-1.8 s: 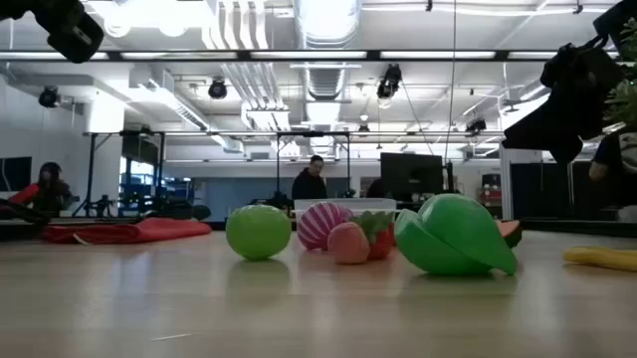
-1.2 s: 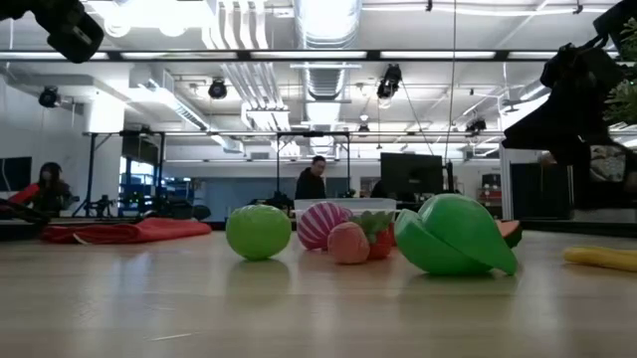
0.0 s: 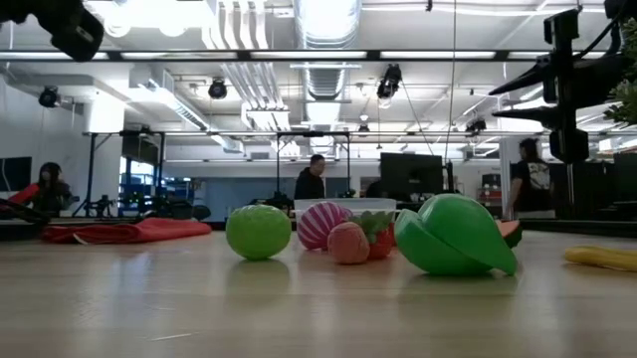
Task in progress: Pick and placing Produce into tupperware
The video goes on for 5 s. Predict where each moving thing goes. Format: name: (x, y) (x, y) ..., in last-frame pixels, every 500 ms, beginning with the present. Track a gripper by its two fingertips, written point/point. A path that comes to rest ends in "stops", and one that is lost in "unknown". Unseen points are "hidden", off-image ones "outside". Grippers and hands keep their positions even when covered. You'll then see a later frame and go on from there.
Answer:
right gripper: (489, 94)/(492, 114) (466, 35)/(472, 43) (459, 7)/(467, 12) (458, 10)/(467, 21) (424, 3)/(434, 12) (439, 50)/(462, 59) (450, 113)/(487, 118) (451, 171)/(499, 173) (450, 221)/(510, 221) (449, 241)/(510, 244) (450, 243)/(500, 246)

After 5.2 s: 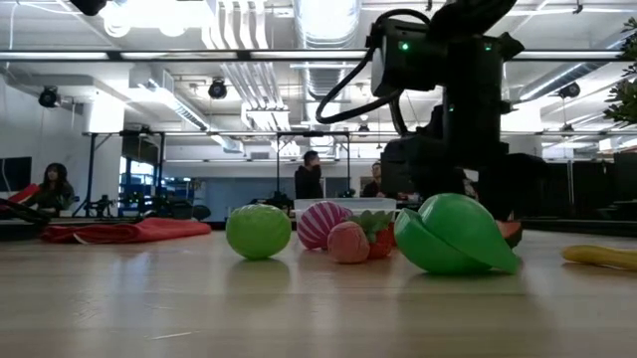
orange toy carrot: (430, 235) (430, 235) (430, 235) (430, 235) (430, 234) (430, 229) (405, 171) (372, 154) hidden hidden hidden
right gripper: (447, 243)/(492, 244) (454, 214)/(472, 214) (456, 204)/(469, 204) (462, 212)/(487, 211) (477, 233)/(494, 227) (474, 228)/(486, 224) (424, 176)/(439, 170) (379, 156)/(388, 158) (371, 176)/(383, 179) (465, 126)/(479, 131) (532, 196)/(562, 196)

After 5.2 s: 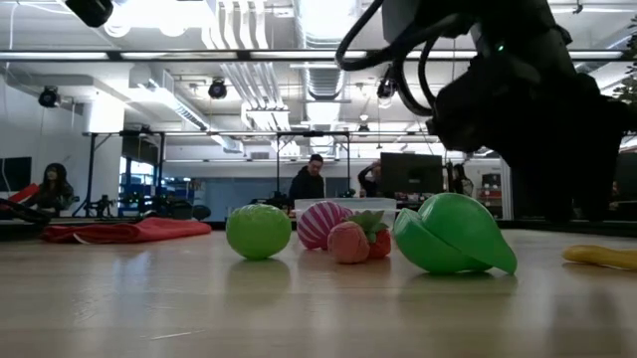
long yellow toy vegetable: (607, 259) (607, 259) (599, 259) (517, 191) (380, 114) (358, 148) hidden hidden hidden hidden hidden
right gripper: (559, 224)/(595, 222) (617, 275)/(625, 261) (623, 274)/(629, 265) (528, 202)/(536, 194) (372, 117)/(383, 114) (355, 164)/(365, 162) (362, 197)/(373, 197) (366, 216)/(384, 216) (384, 150)/(402, 152) (500, 136)/(514, 132) (604, 186)/(609, 180)

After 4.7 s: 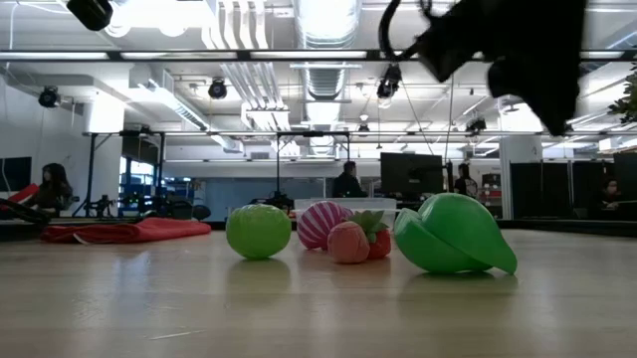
small red toy fruit: hidden hidden hidden hidden hidden hidden (408, 131) (377, 182) hidden hidden hidden
right gripper: (555, 136)/(567, 130) (635, 219)/(635, 213) (635, 244)/(635, 237) (635, 263)/(635, 255) (635, 271)/(635, 263) (558, 211)/(563, 206) (400, 141)/(413, 140) (367, 190)/(384, 189) (362, 187)/(384, 187) (396, 184)/(414, 187) (403, 221)/(428, 221)

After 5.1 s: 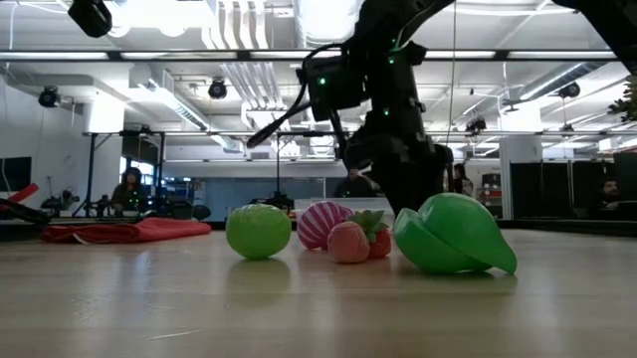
right gripper: (403, 230)/(430, 229) (397, 242)/(423, 240) (401, 243)/(422, 241) (404, 244)/(420, 242) (410, 245)/(419, 243) (388, 195)/(393, 195) (369, 187)/(374, 187) (361, 175)/(376, 176) (374, 192)/(394, 193) (368, 217)/(393, 218) (366, 237)/(394, 238)

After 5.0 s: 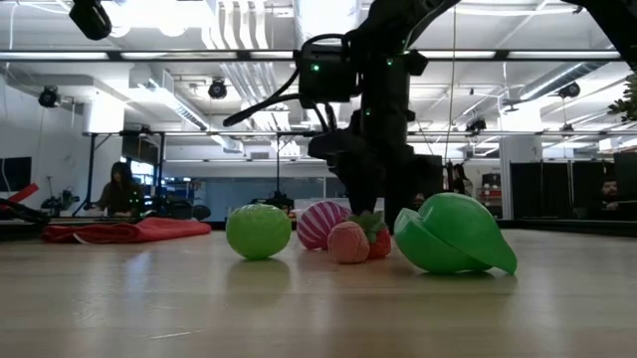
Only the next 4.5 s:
toy watermelon slice: hidden hidden (364, 213) (363, 170) (368, 175) hidden hidden hidden hidden hidden
right gripper: (366, 237)/(394, 238) (367, 241)/(388, 241) (361, 227)/(377, 228) (352, 177)/(370, 176) (356, 182)/(376, 181) (362, 215)/(384, 215) (349, 199)/(371, 199) (341, 169)/(362, 177) (327, 170)/(353, 189) (314, 201)/(351, 215)

